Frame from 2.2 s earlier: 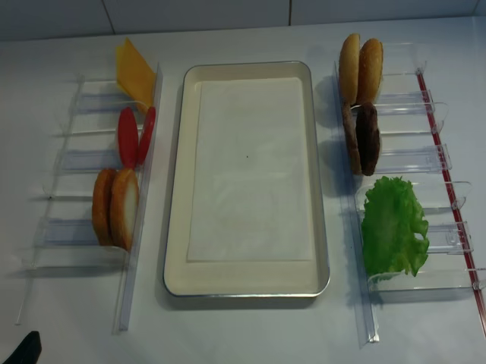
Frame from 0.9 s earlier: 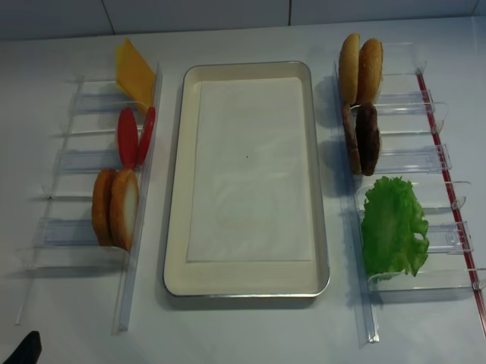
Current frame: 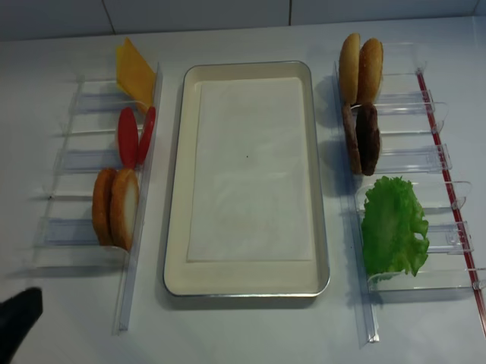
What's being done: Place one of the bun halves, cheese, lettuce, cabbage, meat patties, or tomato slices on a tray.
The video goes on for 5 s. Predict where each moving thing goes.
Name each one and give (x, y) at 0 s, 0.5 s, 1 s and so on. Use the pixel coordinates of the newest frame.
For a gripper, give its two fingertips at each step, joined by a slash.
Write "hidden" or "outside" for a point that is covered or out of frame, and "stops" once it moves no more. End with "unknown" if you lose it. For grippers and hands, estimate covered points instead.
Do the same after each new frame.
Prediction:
bun half with pale cut face: (125, 209) (125, 209) (125, 209) (125, 209) (125, 209) (125, 209) (125, 209) (125, 209) (125, 209) (123, 205) (127, 199)
black robot gripper: (40, 291)/(35, 288) (78, 216)/(76, 206) (98, 202)/(84, 195) (117, 187)/(93, 185) (133, 178)/(100, 180) (135, 186)/(102, 188) (136, 188)/(105, 190) (140, 195)/(108, 195) (134, 200)/(110, 198) (127, 197)/(108, 194) (127, 191)/(108, 188)

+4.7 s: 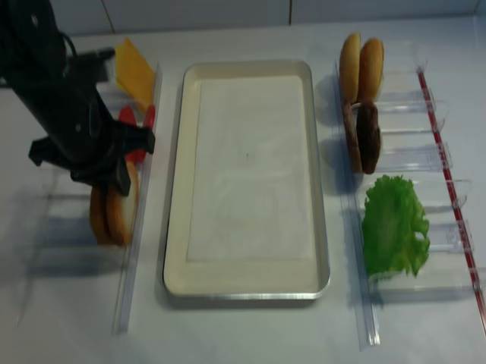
bun half with pale cut face: (122, 203) (129, 196) (146, 185) (180, 168) (205, 170) (225, 184) (243, 197) (241, 199) (239, 201) stops
black robot gripper: (125, 195)/(106, 191) (129, 189)/(109, 186) (143, 178)/(124, 177) (174, 161)/(158, 163) (198, 162)/(183, 165) (218, 175)/(203, 178) (236, 186)/(221, 189) (239, 187)/(218, 193) (241, 188)/(215, 197) (238, 181)/(212, 191) (235, 173)/(209, 183)

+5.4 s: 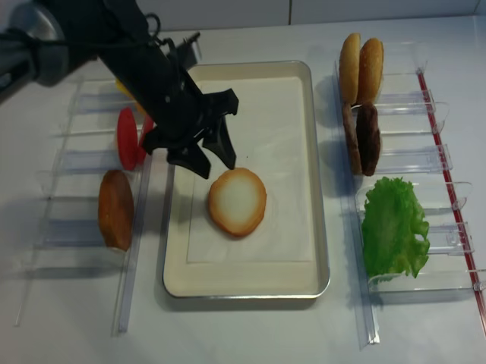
black robot gripper: (232, 168)/(207, 177) (191, 151)/(162, 150) (145, 165)/(125, 159) (85, 241)/(91, 215) (55, 293)/(60, 266) (37, 330)/(38, 303) (28, 355)/(15, 334) (42, 362)/(14, 341) (48, 354)/(21, 333) (35, 344)/(17, 330) (22, 333)/(13, 327)

